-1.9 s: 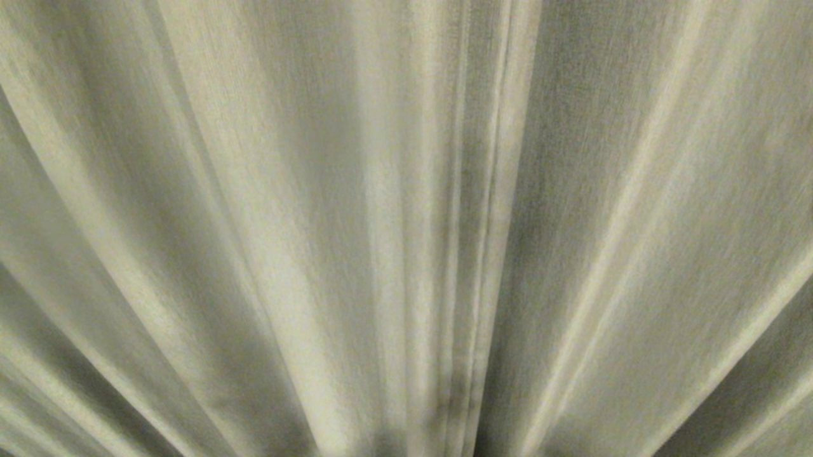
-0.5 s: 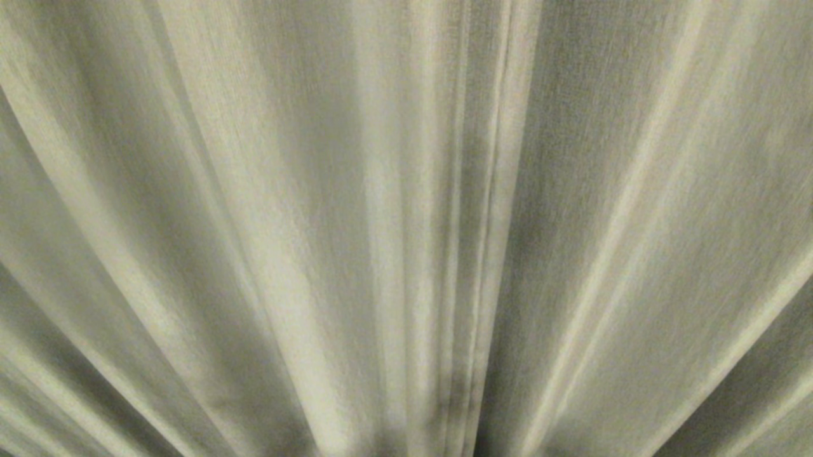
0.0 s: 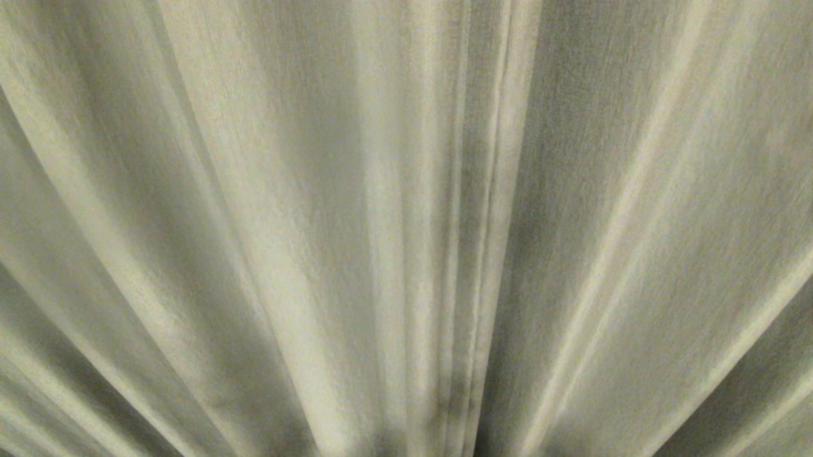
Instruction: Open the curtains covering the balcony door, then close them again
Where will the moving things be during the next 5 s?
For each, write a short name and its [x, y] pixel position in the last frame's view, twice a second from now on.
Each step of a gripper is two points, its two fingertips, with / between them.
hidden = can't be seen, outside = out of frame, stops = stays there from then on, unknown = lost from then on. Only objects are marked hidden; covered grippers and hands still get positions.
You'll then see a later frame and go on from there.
right gripper: outside outside outside outside outside outside outside outside [780, 95]/[790, 85] [781, 84]/[792, 73] [783, 70]/[794, 60]

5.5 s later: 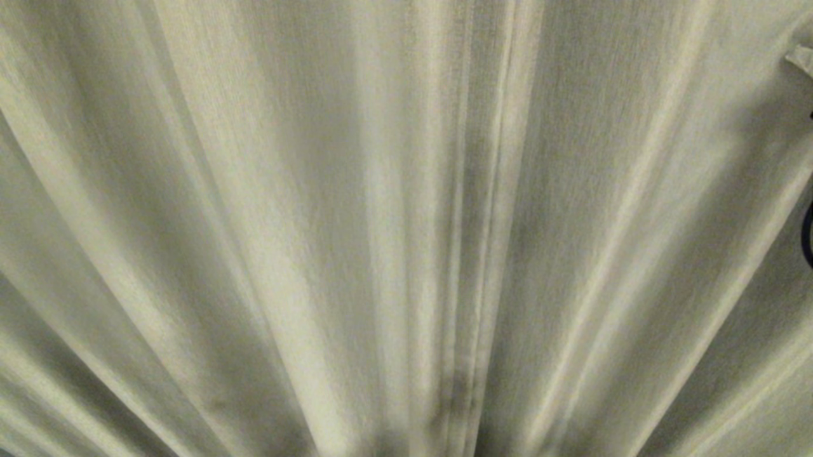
beige heavy curtain panel: [239, 225] [239, 225] [239, 225] [239, 225] [244, 225] [244, 225] [230, 227] [214, 230] [194, 238] [158, 258] [123, 278]
beige heavy curtain panel: [648, 232] [648, 232] [649, 232] [650, 234] [653, 234] [657, 235] [665, 238] [673, 241] [684, 250] [699, 272] [714, 294]

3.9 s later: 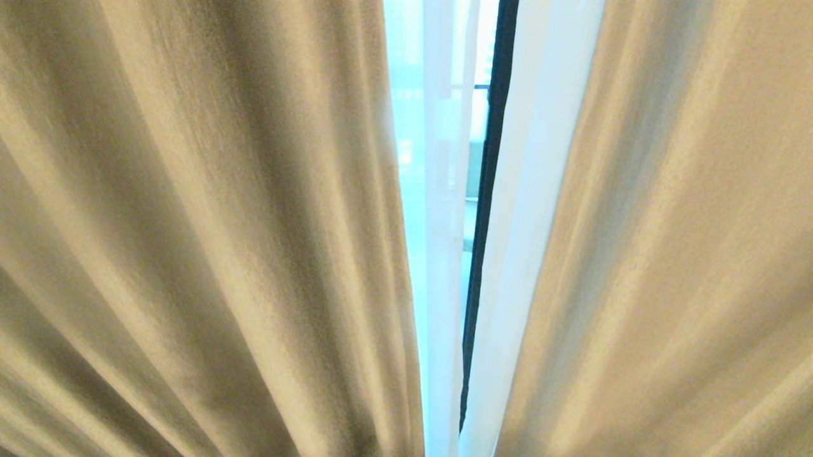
beige heavy curtain panel: [203, 232] [168, 253] [132, 273] [98, 294] [81, 327] [73, 350] [65, 366] [57, 382] [50, 396] [43, 409] [38, 416]
beige heavy curtain panel: [680, 244] [695, 266] [710, 288] [725, 311] [736, 347] [749, 375] [761, 399] [776, 424] [791, 438] [800, 447] [802, 448]

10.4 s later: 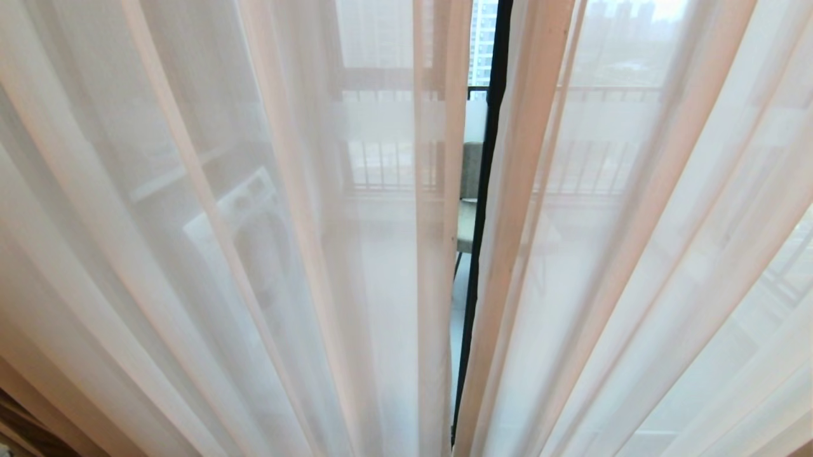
left gripper: outside outside outside [315, 71]/[311, 65] [330, 50]/[325, 43] [346, 24]/[340, 17] [338, 3]/[330, 0] outside outside outside outside

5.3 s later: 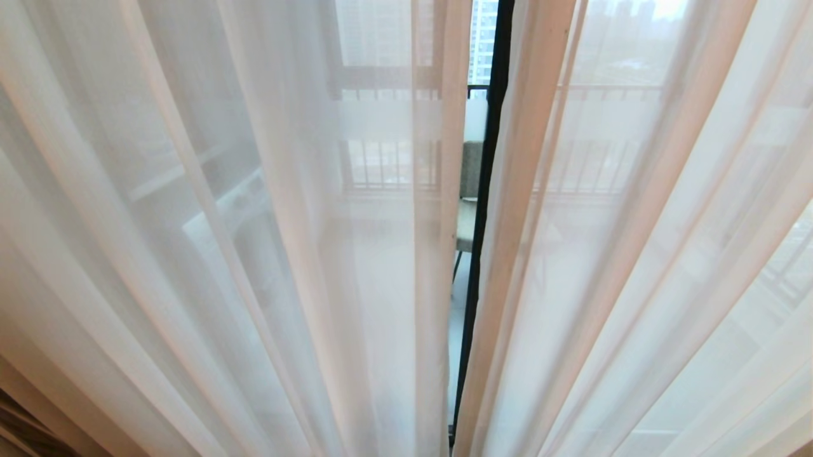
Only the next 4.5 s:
white sheer curtain panel: [232, 225] [234, 225] [234, 225] [234, 225] [234, 225] [232, 225] [225, 226] [217, 227] [212, 227] [210, 228]

